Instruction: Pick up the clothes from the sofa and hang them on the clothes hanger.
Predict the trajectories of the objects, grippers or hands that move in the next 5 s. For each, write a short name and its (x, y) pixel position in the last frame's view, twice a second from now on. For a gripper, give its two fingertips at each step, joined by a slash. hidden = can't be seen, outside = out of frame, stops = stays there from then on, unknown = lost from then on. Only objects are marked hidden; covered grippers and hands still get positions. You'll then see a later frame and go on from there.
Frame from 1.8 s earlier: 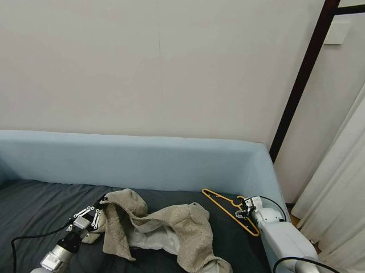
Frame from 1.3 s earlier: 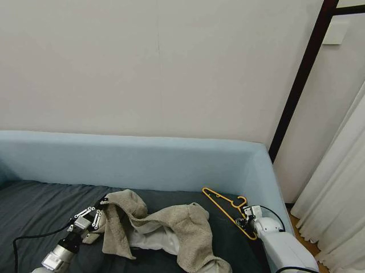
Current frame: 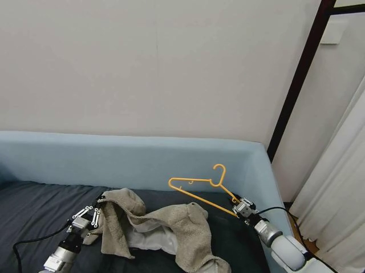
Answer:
yellow clothes hanger: (209, 190) (186, 203) (171, 210) (163, 214) (167, 210) (170, 212) (166, 224) (162, 225) (166, 226) (169, 229) (171, 232)
beige knit jacket: (161, 231) (161, 232) (160, 232) (157, 231) (159, 231) (160, 233) (159, 234) (157, 233) (157, 234) (157, 236) (156, 238)
robot's left gripper: (103, 195)/(103, 195) (96, 187)/(96, 187) (103, 192)/(103, 192) (94, 193)/(94, 193) (95, 195)/(95, 195) (108, 205)/(108, 205) (112, 207)/(112, 207) (119, 215)/(119, 215) (134, 218)/(134, 218) (158, 233)/(158, 233) (157, 244)/(157, 244)
robot's right gripper: (233, 195)/(230, 198) (207, 206)/(204, 209) (201, 205)/(198, 209) (189, 211)/(186, 214) (191, 206)/(189, 209) (191, 208)/(188, 211) (190, 227)/(187, 230) (185, 234)/(181, 237) (190, 233)/(186, 236) (186, 224)/(183, 227) (186, 204)/(184, 205)

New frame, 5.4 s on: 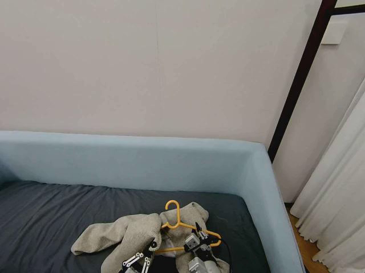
yellow clothes hanger: (173, 234) (173, 235) (177, 232) (183, 232) (189, 234) (190, 234) (184, 227) (175, 214) (175, 203) (176, 194) (177, 190)
beige knit jacket: (155, 240) (154, 238) (153, 239) (153, 240) (154, 240) (154, 240) (154, 241) (151, 238) (149, 235) (149, 234) (152, 234)
robot's left gripper: (154, 242)/(154, 242) (164, 249)/(164, 249) (165, 255)/(165, 255) (154, 250)/(155, 250) (156, 249)/(156, 249) (168, 256)/(168, 256) (184, 263)/(184, 263) (181, 265)/(181, 265) (170, 251)/(170, 251) (163, 244)/(164, 246) (125, 252)/(138, 265)
robot's right gripper: (194, 218)/(192, 220) (194, 232)/(192, 233) (202, 227)/(200, 228) (206, 232)/(204, 233) (215, 236)/(213, 237) (215, 234)/(213, 235) (206, 222)/(204, 222) (192, 207)/(190, 208) (195, 199)/(193, 200) (195, 183)/(194, 184) (197, 176)/(195, 176)

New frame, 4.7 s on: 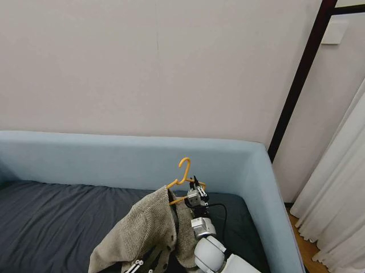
yellow clothes hanger: (176, 191) (179, 189) (176, 196) (161, 201) (159, 202) (154, 201) (146, 193) (140, 186) (140, 182) (139, 178) (139, 178)
beige knit jacket: (150, 234) (154, 234) (152, 237) (149, 239) (149, 240) (148, 240) (147, 237) (146, 234) (145, 232) (144, 230) (144, 229)
robot's left gripper: (154, 248)/(160, 253) (122, 234)/(140, 254) (129, 193)/(147, 214) (134, 200)/(148, 217) (134, 209)/(143, 216) (134, 212)/(136, 213) (129, 207)/(131, 208) (124, 197)/(126, 198) (124, 191)/(125, 192) stops
robot's right gripper: (194, 178)/(192, 179) (197, 177)/(195, 177) (198, 183)/(196, 183) (181, 181)/(180, 181) (178, 179)/(176, 179) (174, 180)/(172, 181) (182, 179)/(173, 183) (185, 202)/(169, 217) (168, 219)/(155, 241) (172, 220)/(165, 233) (170, 225)/(168, 228)

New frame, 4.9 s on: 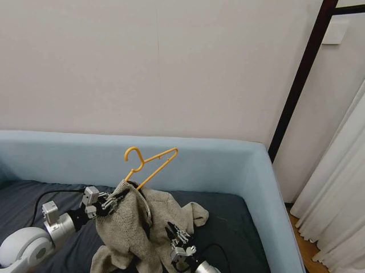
yellow clothes hanger: (139, 177) (139, 178) (140, 178) (140, 179) (139, 178) (139, 175) (142, 173) (152, 191) (145, 194) (134, 191) (134, 188)
beige knit jacket: (144, 229) (144, 229) (144, 229) (145, 229) (145, 228) (145, 226) (148, 218) (152, 227) (151, 230) (148, 229) (148, 228)
robot's left gripper: (125, 189)/(126, 190) (126, 190)/(127, 191) (126, 190)/(127, 191) (127, 191)/(128, 192) (126, 191)/(127, 192) (127, 188)/(128, 189) (128, 188)/(129, 189) (139, 204)/(140, 205) (135, 207)/(136, 208) (124, 204)/(125, 205) (125, 199)/(126, 200)
robot's right gripper: (170, 224)/(167, 229) (170, 226)/(170, 226) (171, 224)/(165, 233) (169, 221)/(164, 230) (168, 220)/(167, 221) (174, 203)/(174, 203) (187, 179)/(187, 179) (187, 187)/(187, 187) (187, 185)/(185, 187) (199, 177)/(187, 184) (175, 208)/(163, 226)

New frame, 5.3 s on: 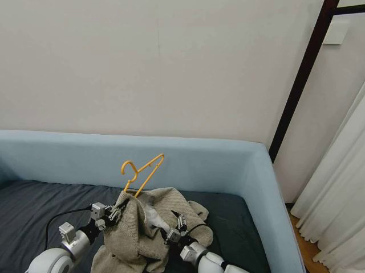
yellow clothes hanger: (135, 187) (135, 186) (134, 187) (133, 187) (134, 187) (134, 186) (133, 186) (137, 183) (146, 187) (150, 194) (149, 195)
beige knit jacket: (148, 228) (148, 228) (148, 228) (148, 229) (148, 229) (148, 229) (148, 228) (149, 226) (152, 222) (153, 217) (152, 212)
robot's left gripper: (125, 199)/(127, 200) (125, 199)/(127, 199) (125, 200)/(127, 200) (124, 200)/(125, 201) (124, 200)/(126, 201) (124, 200)/(126, 200) (125, 199)/(126, 200) (125, 196)/(127, 197) (136, 198)/(137, 199) (137, 205)/(138, 206) (135, 207)/(135, 208)
robot's right gripper: (172, 212)/(162, 229) (184, 204)/(174, 217) (185, 206)/(176, 219) (183, 210)/(176, 223) (183, 208)/(176, 221) (186, 205)/(182, 211) (182, 210)/(182, 210) (192, 187)/(192, 187) (201, 169)/(201, 169) (203, 156)/(203, 156) (202, 146)/(202, 146)

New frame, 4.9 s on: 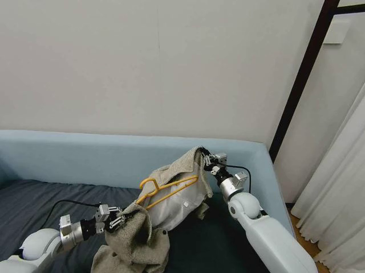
yellow clothes hanger: (151, 198) (140, 182) (140, 184) (142, 189) (146, 187) (150, 183) (152, 185) (152, 190) (152, 200) (154, 213) (151, 212)
beige knit jacket: (153, 213) (148, 209) (149, 210) (153, 213) (154, 214) (155, 215) (154, 218) (153, 222) (146, 231) (149, 237) (148, 239)
robot's left gripper: (136, 208)/(137, 210) (127, 194)/(128, 195) (127, 195)/(128, 196) (128, 205)/(129, 206) (143, 201)/(144, 202) (142, 201)/(143, 202) (138, 188)/(140, 189) (139, 202)/(140, 203) (139, 214)/(140, 216) (131, 219)/(131, 221) (120, 206)/(119, 208)
robot's right gripper: (202, 148)/(202, 148) (205, 147)/(205, 147) (203, 152)/(203, 152) (192, 146)/(192, 146) (169, 186)/(169, 186) (181, 196)/(178, 199) (186, 206)/(180, 225) (190, 168)/(172, 181) (184, 176)/(172, 195) (204, 190)/(204, 215) (215, 184)/(218, 210)

